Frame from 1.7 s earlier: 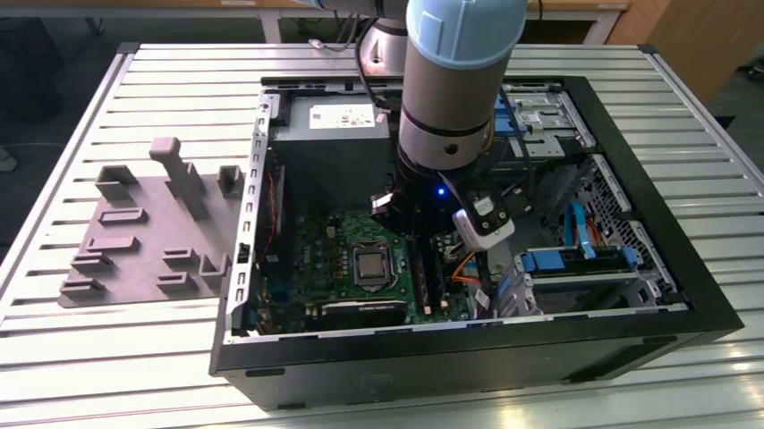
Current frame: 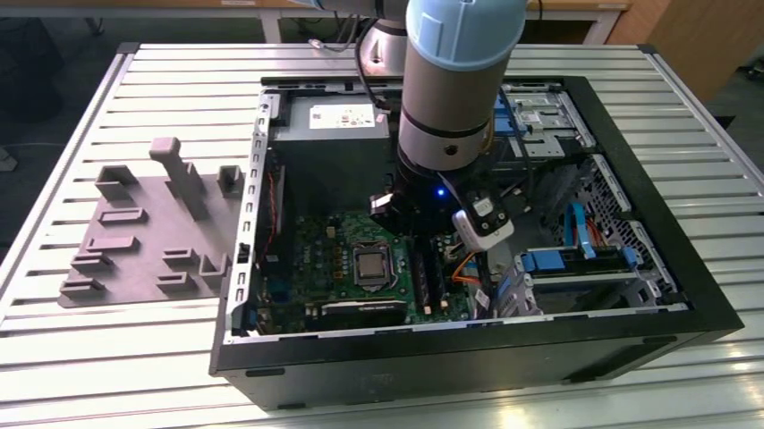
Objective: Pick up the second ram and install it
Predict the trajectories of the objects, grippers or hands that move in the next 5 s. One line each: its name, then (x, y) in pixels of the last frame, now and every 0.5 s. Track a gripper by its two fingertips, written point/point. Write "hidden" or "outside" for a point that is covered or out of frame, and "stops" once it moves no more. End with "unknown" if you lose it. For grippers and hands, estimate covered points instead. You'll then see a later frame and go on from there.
gripper: (423, 250)/(416, 250) (424, 245)/(417, 245) (425, 240)/(418, 240) (426, 237)/(419, 237) (426, 237)/(419, 237) (423, 237)/(422, 237) (423, 236)/(422, 236) (423, 236)/(422, 236) (423, 235)/(422, 235) (422, 231)/(422, 231) (421, 227)/(421, 227)

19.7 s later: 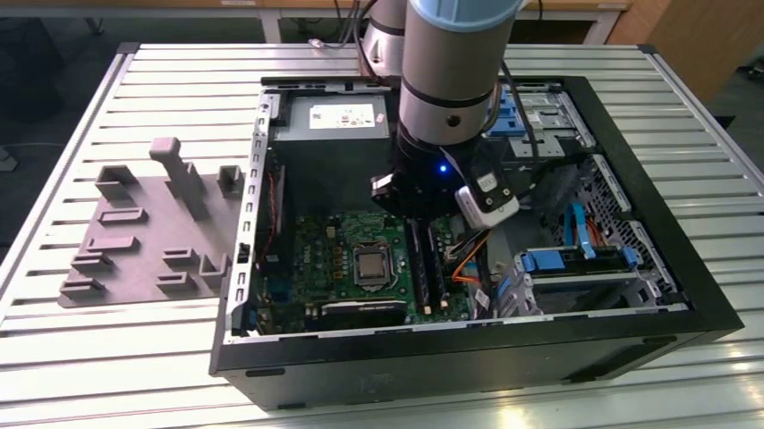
gripper: (422, 234)/(421, 234) (422, 239)/(422, 239) (423, 244)/(423, 244) (424, 248)/(423, 248) (424, 252)/(424, 252) (425, 257)/(425, 257) (426, 261)/(426, 261) (427, 265)/(426, 265) (427, 267)/(426, 267) stops

